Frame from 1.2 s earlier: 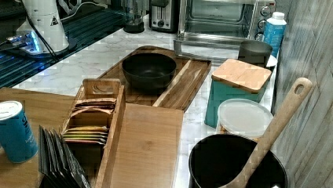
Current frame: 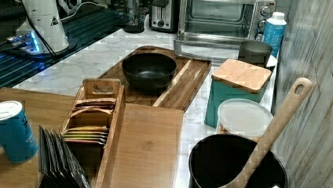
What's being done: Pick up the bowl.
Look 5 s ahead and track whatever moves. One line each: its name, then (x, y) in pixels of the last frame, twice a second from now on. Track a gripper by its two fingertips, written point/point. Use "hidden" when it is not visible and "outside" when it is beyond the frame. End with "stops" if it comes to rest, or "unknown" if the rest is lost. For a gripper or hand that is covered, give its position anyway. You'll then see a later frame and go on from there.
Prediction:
black bowl: (149, 72) (149, 72) (149, 72) (149, 72) (151, 72) (152, 71) (154, 70) (181, 41) (198, 24) hidden (208, 1)
robot gripper: outside outside outside (112, 68)/(144, 63) (116, 68)/(140, 64) (122, 67)/(136, 64) (127, 67)/(131, 65) (154, 41)/(158, 39) (171, 25)/(175, 24) outside outside

